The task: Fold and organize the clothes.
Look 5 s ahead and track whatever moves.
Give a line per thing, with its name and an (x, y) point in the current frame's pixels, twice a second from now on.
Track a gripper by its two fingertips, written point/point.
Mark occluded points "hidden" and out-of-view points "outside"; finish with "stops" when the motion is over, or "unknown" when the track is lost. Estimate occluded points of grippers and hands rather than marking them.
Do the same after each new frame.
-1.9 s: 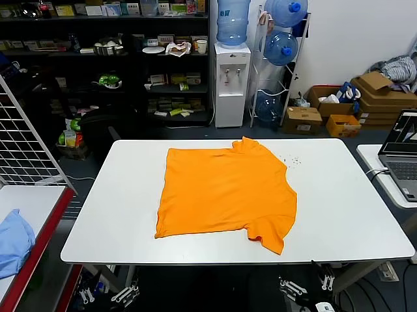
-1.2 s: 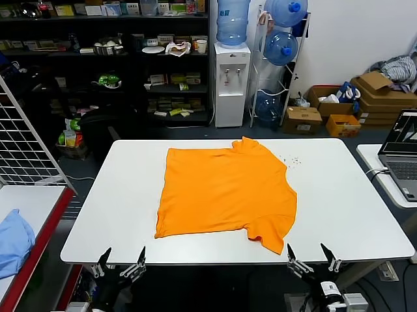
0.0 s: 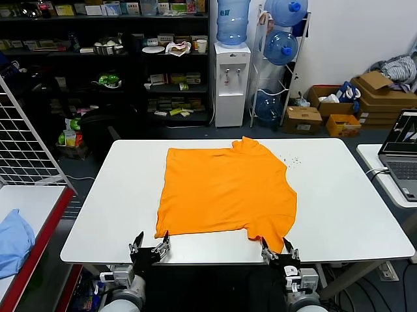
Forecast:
orange T-shirt: (228, 192) (228, 192) (227, 192) (228, 201) (228, 207) (227, 198) (226, 190) stops
robot's left gripper: (145, 232)/(167, 231) (158, 231)/(165, 231) (160, 234)/(161, 234) (156, 243)/(157, 243) (155, 237)/(157, 237) (154, 205)/(156, 205) (145, 188)/(154, 188) (134, 203)/(158, 201) (142, 218)/(166, 216) (147, 220)/(167, 220) (156, 220)/(161, 220)
robot's right gripper: (280, 234)/(264, 233) (274, 234)/(272, 234) (275, 234)/(273, 234) (285, 245)/(283, 245) (285, 228)/(283, 228) (283, 188)/(281, 188) (280, 168)/(268, 167) (295, 186)/(270, 188) (296, 206)/(272, 208) (289, 208)/(275, 210) (283, 209)/(281, 210)

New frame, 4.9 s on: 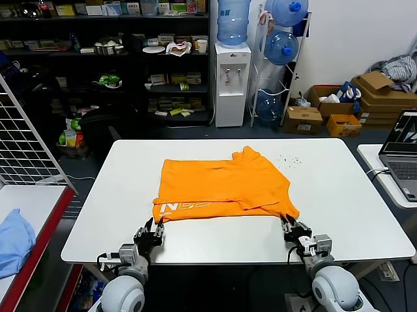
orange T-shirt: (225, 188) (225, 190) (220, 201) (219, 212) (219, 219) stops
robot's left gripper: (155, 220)/(163, 220) (154, 219)/(155, 219) (143, 221)/(144, 221) (141, 243)/(143, 244) (129, 244)/(145, 244) (122, 205)/(148, 205) (132, 177)/(155, 176) (137, 182)/(158, 182) (141, 181)/(162, 181) (150, 182)/(162, 182) (155, 182)/(157, 182)
robot's right gripper: (283, 209)/(280, 210) (287, 208)/(285, 208) (291, 226)/(289, 227) (295, 245)/(292, 246) (305, 232)/(287, 235) (305, 182)/(278, 183) (277, 155)/(255, 154) (253, 159)/(233, 159) (250, 163)/(230, 164) (244, 166)/(234, 166) (240, 164)/(239, 164)

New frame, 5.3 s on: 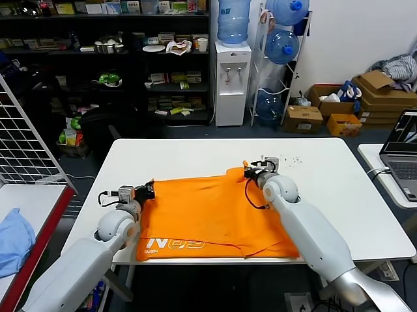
orange T-shirt: (219, 218) (219, 219) (221, 228) (223, 232) (223, 232) (223, 232) (217, 232) (191, 231) (164, 229) (156, 228) (174, 227)
robot's left gripper: (152, 179)/(153, 179) (156, 183)/(157, 183) (159, 199)/(161, 199) (152, 208)/(165, 211) (145, 218)/(169, 222) (146, 227)/(166, 228) (153, 230)/(158, 230) (142, 221)/(144, 221) (93, 215)/(96, 215) (94, 204)/(97, 204) (163, 211)/(165, 210)
robot's right gripper: (246, 162)/(244, 162) (261, 174)/(259, 174) (268, 196)/(266, 196) (277, 206)/(261, 208) (285, 210)/(261, 213) (287, 211)/(262, 214) (288, 212)/(263, 215) (288, 208)/(263, 210) (280, 203)/(256, 205) (280, 204)/(255, 206) (286, 211)/(261, 212)

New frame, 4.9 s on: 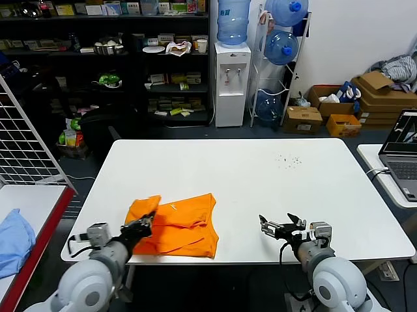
orange T-shirt: (173, 228) (178, 227) (179, 227) (179, 228) (179, 228) (179, 228) (177, 227) (172, 225) (154, 221) (119, 211) (108, 209)
robot's left gripper: (153, 212)/(155, 211) (188, 206)/(191, 206) (179, 203)/(194, 201) (136, 218)/(159, 217) (131, 224)/(154, 225) (141, 223)/(152, 223) (147, 222)/(148, 222) (146, 215)/(147, 215) (127, 201)/(128, 202) (94, 186)/(96, 187) (90, 187)/(92, 187)
robot's right gripper: (285, 209)/(260, 210) (287, 213)/(262, 213) (287, 213)/(261, 213) (285, 213)/(260, 214) (286, 214)/(260, 215) (287, 214)/(261, 214) (286, 214)/(261, 214) (286, 211)/(261, 212) (283, 206)/(258, 207) (285, 202)/(260, 205) (288, 200)/(263, 202)

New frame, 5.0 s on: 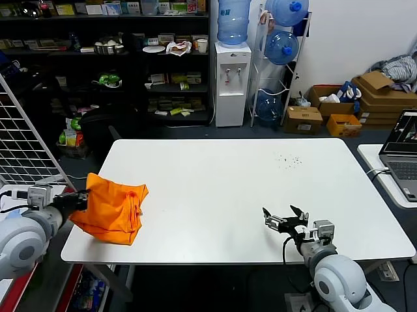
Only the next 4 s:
orange T-shirt: (108, 209) (164, 210) (220, 210) (236, 209) stops
robot's left gripper: (90, 187)/(92, 187) (176, 193)/(177, 193) (255, 198)/(256, 198) (271, 195)/(274, 195) (238, 186)/(256, 189) (157, 197)/(181, 200) (116, 220)/(145, 221) (113, 229)/(143, 231) (111, 235)/(142, 237)
robot's right gripper: (288, 200)/(263, 202) (304, 206)/(278, 204) (323, 204)/(295, 201) (333, 199)/(303, 196) (329, 189)/(300, 190) (338, 195)/(307, 198) (347, 207)/(314, 209) (348, 217)/(314, 218) (349, 220)/(315, 220)

